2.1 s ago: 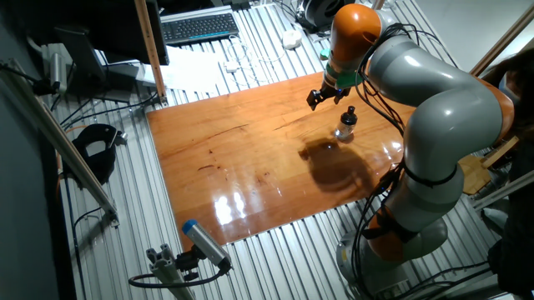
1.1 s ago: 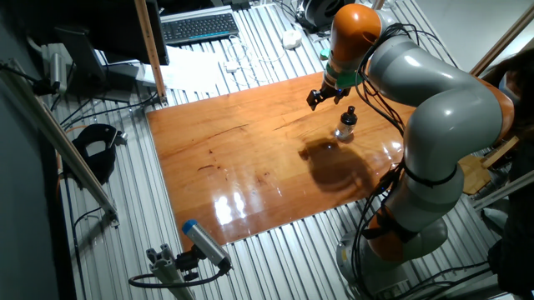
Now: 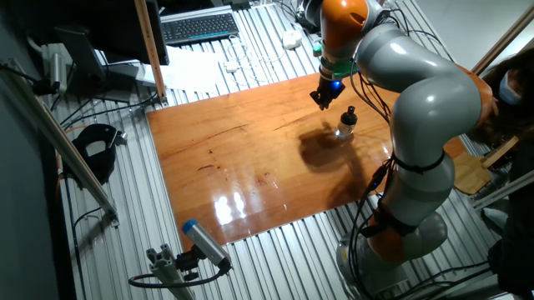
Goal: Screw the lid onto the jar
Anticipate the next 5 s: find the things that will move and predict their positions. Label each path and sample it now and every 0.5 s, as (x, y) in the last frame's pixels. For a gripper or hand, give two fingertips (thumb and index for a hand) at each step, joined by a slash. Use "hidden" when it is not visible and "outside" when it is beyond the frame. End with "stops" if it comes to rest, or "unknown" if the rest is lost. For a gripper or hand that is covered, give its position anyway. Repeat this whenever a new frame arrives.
gripper: (321, 107)/(325, 106) (323, 107)/(323, 107) (323, 107)/(323, 107) (323, 107)/(323, 107) (323, 107)/(323, 107) (323, 107)/(323, 107) (322, 107)/(324, 106) (325, 96)/(335, 95) (336, 100)/(347, 98) (347, 99)/(359, 98) (357, 98)/(367, 97)

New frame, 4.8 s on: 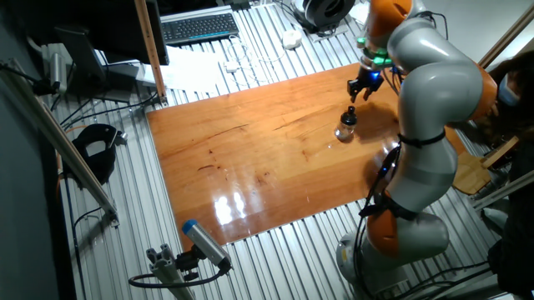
human hand: outside outside outside outside outside outside outside (350, 136)/(354, 119) (342, 137)/(337, 123) stops
gripper: (353, 100)/(363, 98) (353, 96)/(364, 95) (347, 102)/(359, 101) (344, 108)/(355, 108) (346, 108)/(355, 108) (348, 108)/(354, 108) (350, 107)/(356, 106) stops

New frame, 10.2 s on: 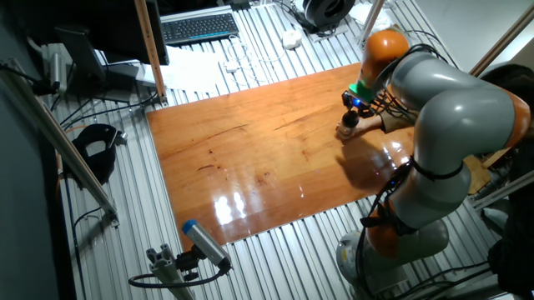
gripper: (348, 111)/(354, 116) (345, 109)/(355, 116) (345, 109)/(356, 115) (346, 110)/(353, 112) (347, 110)/(354, 112) (347, 111)/(354, 111) (344, 111)/(358, 109) (341, 114)/(357, 109) (346, 116)/(360, 109) (349, 118)/(361, 108) (351, 117)/(357, 112)

